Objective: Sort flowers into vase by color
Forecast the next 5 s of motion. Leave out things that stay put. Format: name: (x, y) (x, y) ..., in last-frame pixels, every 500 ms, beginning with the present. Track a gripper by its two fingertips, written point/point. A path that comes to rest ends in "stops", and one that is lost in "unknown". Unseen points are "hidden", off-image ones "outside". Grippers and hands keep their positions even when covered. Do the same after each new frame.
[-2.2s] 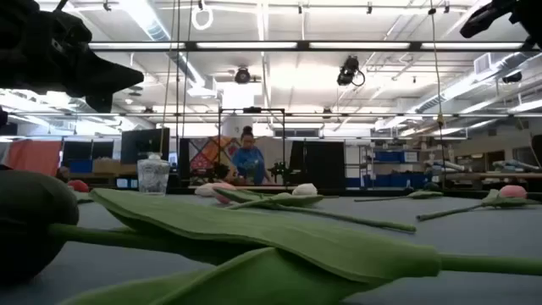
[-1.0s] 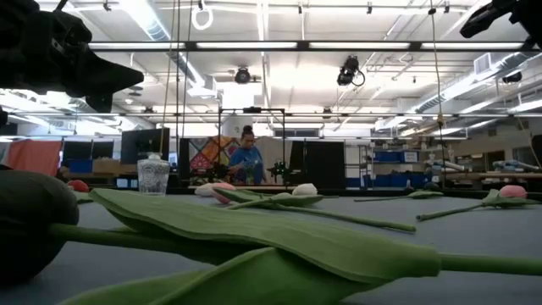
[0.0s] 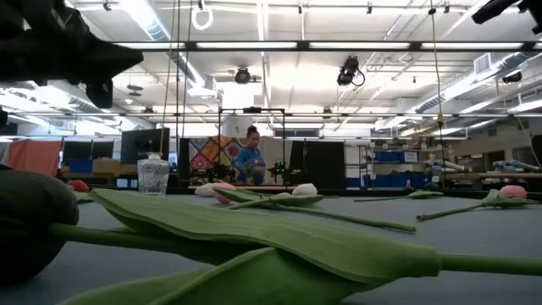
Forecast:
pink tulip: (486, 202) (486, 202) (486, 202) (486, 202) (486, 202) (486, 202) (486, 202) (482, 202) (470, 202) (463, 202) (469, 203)
robot's left gripper: (142, 58)/(141, 55) (142, 46)/(141, 43) (149, 73)/(149, 67) (161, 81)/(162, 68) (176, 65)/(179, 47) (186, 72)/(192, 54) (182, 107)/(191, 95) (183, 126)/(193, 115) (187, 134)/(197, 124) (193, 109)/(201, 100) (196, 100)/(203, 92)
robot's right gripper: outside outside (409, 72)/(409, 76) (390, 77)/(391, 82) (362, 48)/(367, 67) (407, 87)/(429, 104) (488, 150)/(524, 160) (479, 214)/(518, 221) (471, 204)/(506, 208) (459, 205)/(492, 209) (453, 196)/(484, 200)

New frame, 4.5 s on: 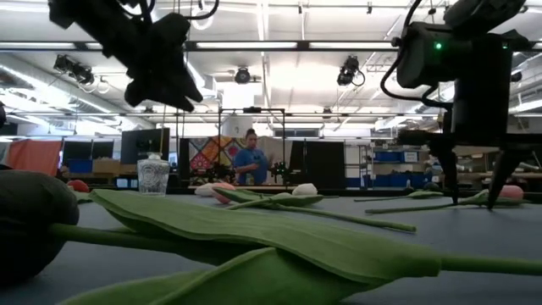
pink tulip: (463, 202) (469, 203) (475, 204) (480, 204) (404, 179) (288, 47) (280, 17) (278, 6) (278, 5) (279, 10) (235, 23)
robot's left gripper: (193, 109)/(201, 100) (196, 100)/(203, 92) (192, 106)/(200, 99) (192, 107)/(200, 100) (209, 89)/(215, 78) (264, 53)/(266, 35) (278, 11)/outside outside outside outside (237, 14)/(237, 14)
robot's right gripper: (459, 205)/(492, 209) (453, 196)/(484, 200) (467, 210)/(485, 212) (468, 211)/(473, 211) (368, 166)/(370, 167) (278, 31)/(278, 33) outside outside outside outside outside

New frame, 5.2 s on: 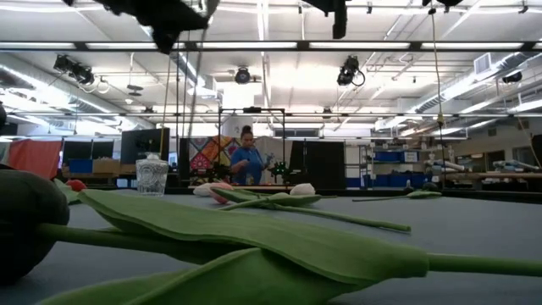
pink tulip: (204, 30) (151, 42) (162, 58) (169, 58) (174, 58) (179, 70) (168, 70) (170, 62) (172, 55) (166, 59) (164, 71)
robot's left gripper: (205, 26)/(205, 26) (152, 46)/(152, 46) (162, 69)/(162, 69) (172, 70)/(172, 70) (178, 67)/(178, 67) (180, 76)/(180, 76) (163, 84)/(163, 84) (168, 67)/(168, 67) (175, 68)/(175, 68) (168, 63)/(168, 63) (164, 79)/(164, 79)
robot's right gripper: outside outside outside/(293, 7) outside/(288, 11) outside/(290, 14) (291, 12)/(297, 28) (284, 18)/(290, 34) (284, 23)/(290, 39) (284, 29)/(291, 44) (287, 34)/(294, 49) (287, 36)/(293, 50)

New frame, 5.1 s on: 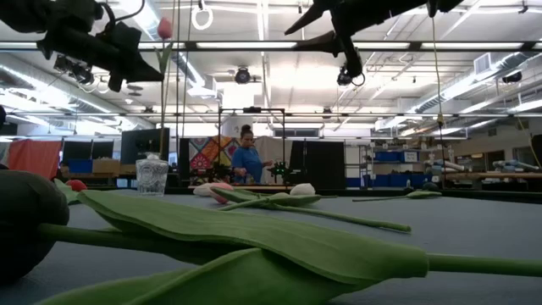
pink tulip: (163, 74) (162, 66) (158, 80) (158, 107) (164, 120) stops
robot's left gripper: (164, 77)/(164, 77) (163, 68)/(163, 68) (158, 85)/(158, 85) (151, 99)/(160, 89) (130, 109)/(142, 99) (99, 108)/(115, 96) (125, 83)/(138, 67) (166, 85)/(175, 71) (173, 86)/(182, 69) (157, 91)/(165, 74) (158, 91)/(167, 76)
robot's right gripper: (286, 35)/(292, 49) (285, 33)/(291, 48) (287, 37)/(293, 52) (315, 99)/(329, 115) (442, 153)/(460, 158) outside (506, 152)/(529, 163) (369, 112)/(382, 130) (229, 133)/(239, 145) (217, 183)/(230, 187) (242, 200)/(252, 201)

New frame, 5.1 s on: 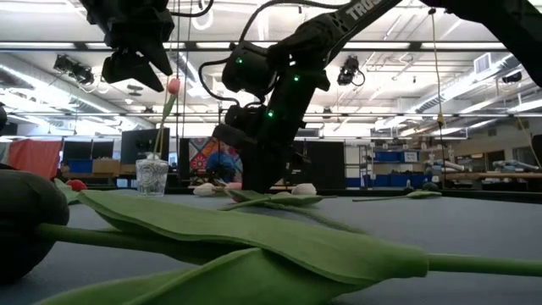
pink tulip: (285, 208) (292, 165) (320, 83) (333, 47) (322, 29) (305, 24) (269, 30) (211, 37) (177, 54) (165, 66) (156, 75)
white tulip: (282, 198) (264, 161) (331, 116) (467, 199) hidden hidden hidden hidden hidden hidden hidden
black tulip: (215, 246) (215, 246) (215, 246) (218, 248) (220, 256) stops
robot's left gripper: (162, 90)/(170, 75) (175, 78)/(183, 60) (205, 39)/(211, 16) (279, 15)/outside (296, 12)/outside (298, 3)/outside (285, 9)/(285, 8) (217, 42)/(217, 41) (179, 51)/(179, 51) (169, 68)/(169, 67) (160, 63)/(160, 63)
robot's right gripper: (245, 201)/(250, 202) (234, 149)/(234, 149) (272, 51)/(272, 51) outside outside outside outside (281, 19)/(288, 34) (287, 46)/(296, 59) (289, 51)/(298, 63) (289, 53)/(298, 65)

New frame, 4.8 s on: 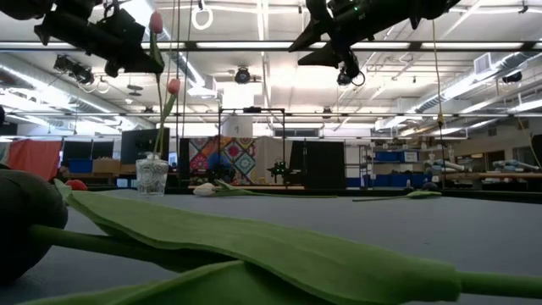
pink tulip: (158, 75) (155, 76) (153, 87) (152, 105) (143, 116) (139, 121) stops
robot's left gripper: (163, 70)/(163, 70) (158, 67)/(159, 66) (158, 82)/(159, 82) (151, 99)/(160, 93) (142, 111)/(153, 102) (119, 122)/(130, 115) (119, 118)/(130, 111) (140, 107)/(147, 99) (186, 81)/(191, 70) (219, 89)/(225, 76) (223, 99)/(230, 83)
robot's right gripper: (289, 52)/(298, 64) (290, 55)/(299, 67) (291, 62)/(299, 74) (307, 96)/(319, 109) (328, 111)/(342, 125) (414, 138)/(427, 146) (427, 144)/(439, 149) (429, 149)/(439, 153) (376, 144)/(391, 151) (509, 134)/(520, 140) outside

